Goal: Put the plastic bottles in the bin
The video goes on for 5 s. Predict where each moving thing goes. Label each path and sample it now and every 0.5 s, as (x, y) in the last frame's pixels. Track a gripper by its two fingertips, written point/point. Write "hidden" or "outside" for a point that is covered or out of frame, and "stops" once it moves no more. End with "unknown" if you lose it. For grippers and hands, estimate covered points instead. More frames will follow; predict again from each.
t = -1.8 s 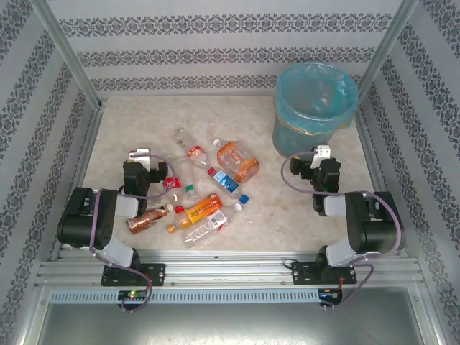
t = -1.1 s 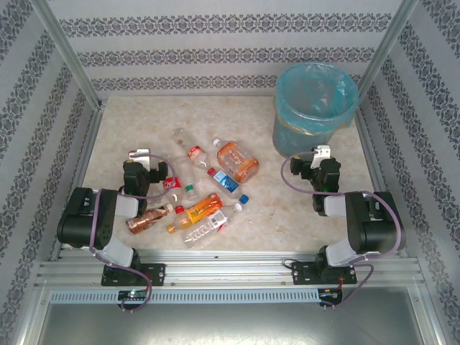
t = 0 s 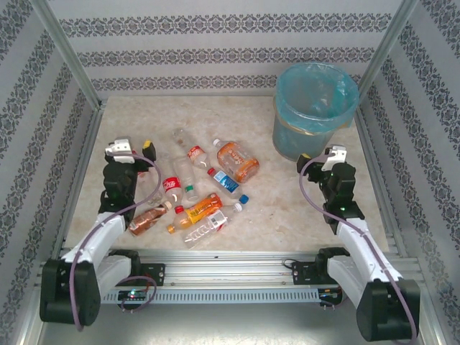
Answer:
clear bottle with white label: (211, 226) (211, 226) (211, 226) (211, 226) (211, 226) (211, 226) (212, 226) (213, 226) (217, 219) (226, 204) (232, 197)
robot's left gripper: (121, 144)/(146, 142) (133, 142)/(153, 143) (197, 191)/(212, 203) (204, 224)/(216, 235) (202, 227)/(215, 239) (200, 222)/(214, 236) (199, 224)/(213, 238) (200, 229)/(210, 239) (201, 227)/(210, 237) (215, 208)/(226, 218) (222, 203)/(234, 212)
robot's right gripper: (304, 155)/(328, 158) (272, 170)/(293, 168) (256, 182)/(272, 179) (259, 189)/(276, 185) (260, 188)/(276, 185) (259, 190)/(276, 187) (258, 191)/(274, 188) (257, 191)/(274, 189) (257, 186)/(274, 183) (260, 167)/(275, 166) (250, 162)/(260, 164)

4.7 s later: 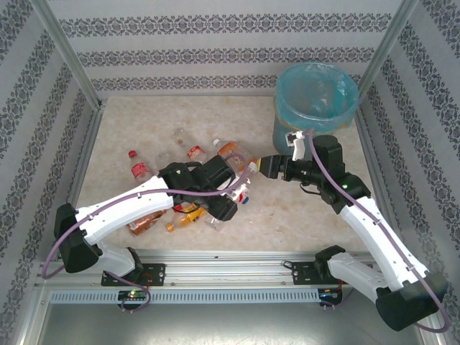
clear bottle with white label: (231, 197) (232, 197) (234, 196) (239, 188) (257, 148) (275, 109) (296, 86) (311, 72) (304, 93) (301, 105) hidden
robot's left gripper: (220, 204)/(231, 213) (225, 202)/(236, 211) (226, 202)/(237, 211) (225, 200)/(239, 211) (222, 189)/(244, 205) (206, 172)/(231, 187) (201, 172)/(226, 186) (203, 169)/(227, 182) stops
robot's right gripper: (257, 164)/(270, 164) (249, 163)/(259, 166) (249, 163)/(256, 166) (251, 162)/(255, 164) (263, 138)/(268, 140) (294, 76)/(301, 78) (320, 44)/(328, 46) (336, 39)/(345, 41) (309, 71)/(317, 72) (301, 88)/(309, 88) (291, 95)/(308, 95)

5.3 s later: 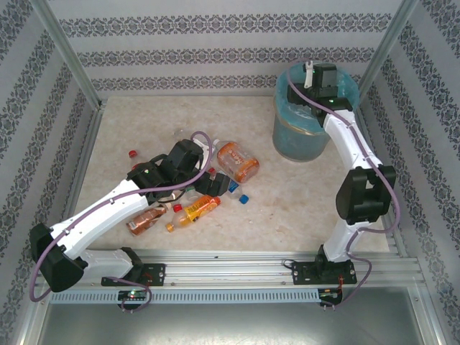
orange bottle with orange cap: (195, 211) (195, 211) (195, 211) (197, 212) (199, 214) (200, 216) (201, 216) (202, 216) (202, 216) (202, 214) (207, 196)
robot's left gripper: (201, 171)/(225, 182) (201, 171)/(225, 182) (195, 172)/(218, 183) (186, 190)/(208, 200) (185, 208)/(204, 217) (189, 216)/(207, 224) (191, 217)/(208, 225) (191, 217)/(206, 225) (192, 218)/(207, 224) (194, 218)/(206, 223) (200, 200)/(211, 205)
robot's right gripper: (293, 90)/(312, 89) (299, 74)/(319, 73) (276, 84)/(297, 78) (248, 144)/(264, 135) (246, 176)/(260, 169) (246, 185)/(260, 179) (246, 185)/(260, 179) (247, 185)/(260, 179) (246, 185)/(260, 179) (246, 185)/(260, 179) (242, 173)/(259, 167)

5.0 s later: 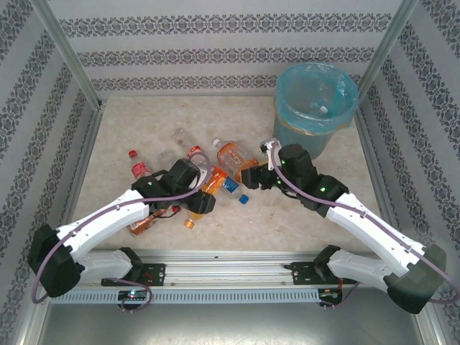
orange bottle with orange cap: (207, 196) (216, 180) (219, 177) (222, 175) (225, 174) (233, 166) (251, 150) (272, 131) (291, 113) (307, 97) (309, 95)
robot's left gripper: (200, 199)/(212, 205) (214, 185)/(225, 189) (219, 181)/(228, 185) (223, 180)/(232, 183) (222, 179)/(233, 184) (221, 177)/(234, 183) (206, 171)/(225, 178) (207, 167)/(227, 174) (208, 167)/(230, 172) (215, 165)/(237, 168) (219, 154)/(241, 158)
robot's right gripper: (242, 173)/(259, 167) (229, 163)/(247, 163) (223, 158)/(237, 160) (214, 160)/(227, 162) (216, 160)/(226, 162) (224, 152)/(233, 154) (248, 135)/(258, 139) (270, 110)/(280, 113) (289, 97)/(300, 101) (303, 77)/(316, 80) (316, 52)/(333, 55)

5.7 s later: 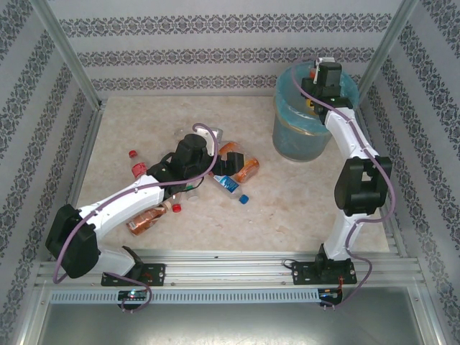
orange bottle with orange cap: (312, 92) (312, 94) hidden (323, 117) stops
robot's left gripper: (220, 154)/(242, 158) (219, 156)/(241, 160) (218, 157)/(240, 161) (215, 155)/(237, 158) (199, 168)/(223, 172) (187, 179)/(207, 191) (222, 173)/(225, 195) (231, 171)/(225, 191) (231, 176)/(224, 195) (226, 178)/(220, 195) (221, 184)/(217, 197)
robot's right gripper: (309, 83)/(326, 83) (306, 90)/(327, 90) (303, 84)/(328, 84) (303, 60)/(331, 59) (257, 77)/(283, 69) (232, 117)/(253, 105) (272, 121)/(295, 112) (276, 125)/(299, 117) stops

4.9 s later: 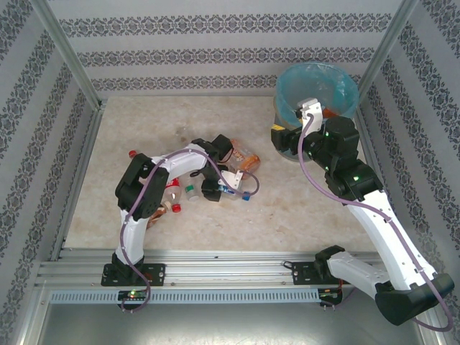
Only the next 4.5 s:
small bottle with blue label and cap: (228, 190) (228, 186) (227, 178) (222, 166) (213, 159) (211, 159) (213, 155) (216, 150) stops
robot's left gripper: (222, 184)/(217, 199) (219, 186)/(216, 198) (222, 176)/(221, 191) (220, 165)/(224, 181) (209, 164)/(218, 177) (209, 169)/(218, 178) (213, 165)/(222, 173) (217, 159)/(225, 168) (220, 158)/(227, 168) (220, 154)/(228, 164)
robot's right gripper: (274, 127)/(297, 117) (269, 129)/(291, 119) (270, 130)/(292, 120) (272, 133)/(294, 123) (268, 134)/(287, 125) (254, 143)/(271, 133) (242, 147)/(258, 136) (230, 145)/(242, 136) (210, 146)/(225, 137) (209, 146)/(226, 138)

